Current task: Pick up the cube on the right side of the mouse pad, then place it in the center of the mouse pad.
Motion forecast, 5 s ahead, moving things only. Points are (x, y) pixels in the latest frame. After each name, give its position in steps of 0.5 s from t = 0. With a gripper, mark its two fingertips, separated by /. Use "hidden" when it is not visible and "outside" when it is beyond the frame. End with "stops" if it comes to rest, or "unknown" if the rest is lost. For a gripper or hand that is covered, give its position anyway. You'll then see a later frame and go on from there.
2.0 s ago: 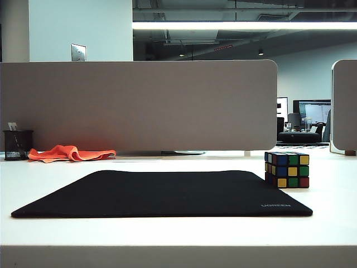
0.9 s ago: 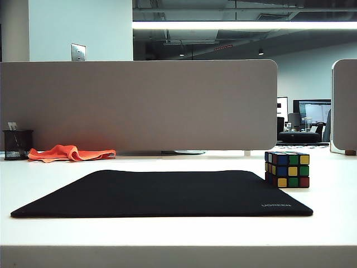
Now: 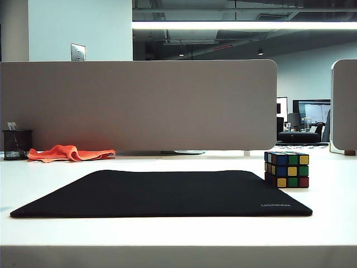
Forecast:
Rubik's cube: (287, 170) (287, 170) (287, 170) (287, 170) (287, 170) (287, 170) (287, 163) (283, 129) (226, 83) (176, 92) (175, 164)
robot's left gripper: outside (26, 11)/(27, 10) (31, 10)/outside (34, 13)/outside (32, 18)/(50, 2) stops
robot's right gripper: outside (354, 2)/(355, 3) (306, 44)/(353, 49) (277, 91)/(320, 96) (273, 143)/(316, 144) (266, 158)/(309, 161) (271, 162)/(301, 164) (271, 139)/(300, 139) (210, 69)/(236, 78) (162, 82)/(189, 88) (160, 159)/(187, 158)

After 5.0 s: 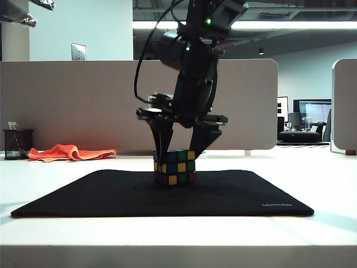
robot's left gripper: (31, 21)/(49, 4) (31, 22)/(48, 6) outside outside outside outside outside outside outside outside outside
robot's right gripper: (160, 161)/(188, 161) (158, 133)/(195, 133) (241, 2)/(243, 2) outside outside outside outside outside outside outside outside

